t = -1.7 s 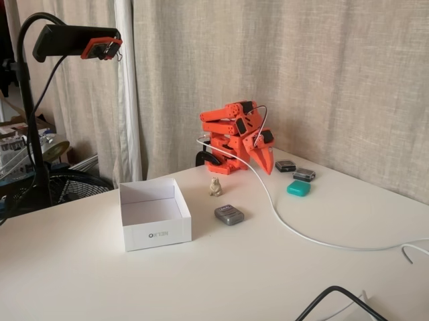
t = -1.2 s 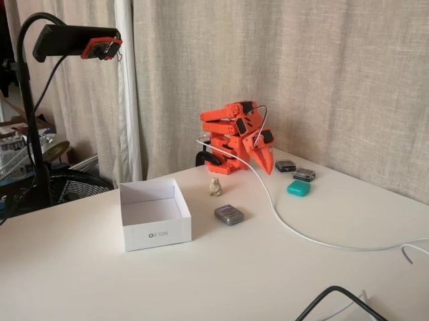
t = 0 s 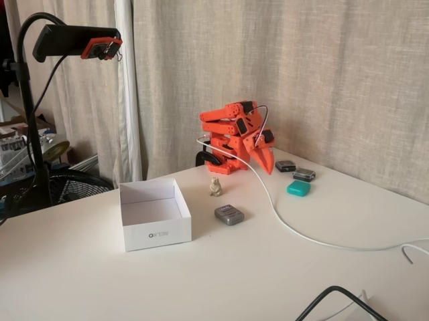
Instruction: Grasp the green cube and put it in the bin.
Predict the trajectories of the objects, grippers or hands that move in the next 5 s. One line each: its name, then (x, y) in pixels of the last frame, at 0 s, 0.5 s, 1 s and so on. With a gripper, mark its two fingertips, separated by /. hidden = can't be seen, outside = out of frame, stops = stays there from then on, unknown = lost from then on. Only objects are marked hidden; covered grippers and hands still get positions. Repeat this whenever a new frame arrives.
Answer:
gripper: (271, 174)/(271, 174) (284, 163)/(288, 161) (296, 146)/(332, 132) (285, 129)/(334, 118) (278, 157)/(325, 159) (277, 173)/(325, 175) (279, 176)/(326, 180) (283, 180)/(330, 185) (281, 188)/(317, 193) (276, 188)/(308, 194) (275, 189)/(301, 194)

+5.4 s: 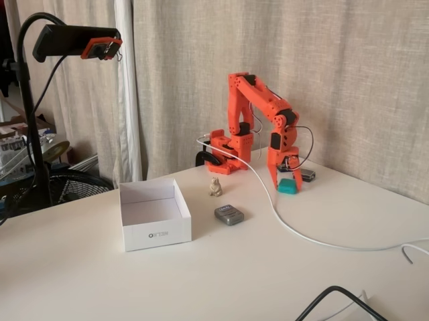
teal green case: (288, 186) (290, 185) (293, 185) (295, 185) (272, 169) (225, 160) (172, 169) (167, 187) (165, 206) (179, 201) (189, 187)
white open cardboard box: (154, 214) (154, 214) (154, 214) (154, 214) (154, 214) (154, 214) (154, 214) (156, 214) (161, 213) (178, 205) (183, 199)
gripper: (275, 190)/(295, 194) (275, 190)/(292, 194) (275, 191)/(290, 194) (287, 193)/(303, 192) (302, 181)/(302, 181) (242, 171)/(242, 171) (158, 174)/(158, 174) (151, 200)/(160, 176) (155, 221)/(165, 198) (172, 228)/(177, 226) (193, 202)/(199, 213)

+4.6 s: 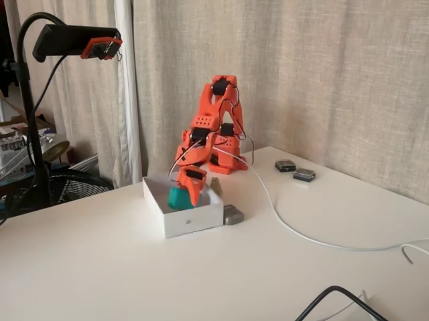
teal green case: (182, 199) (190, 184) (194, 180) (190, 193) (201, 193) (203, 194) (206, 196) stops
white open cardboard box: (182, 203) (184, 198) (185, 195) stops
gray dental floss case: (230, 215) (235, 213) (239, 212) stops
gripper: (179, 222)/(185, 223) (197, 197)/(204, 209) (197, 186)/(207, 194) (195, 192)/(209, 206) (205, 187)/(227, 191) (252, 159)/(273, 127) (286, 141)/(297, 107) (285, 161)/(300, 135) (275, 176)/(282, 171) (275, 175)/(275, 175) (275, 175)/(275, 175)

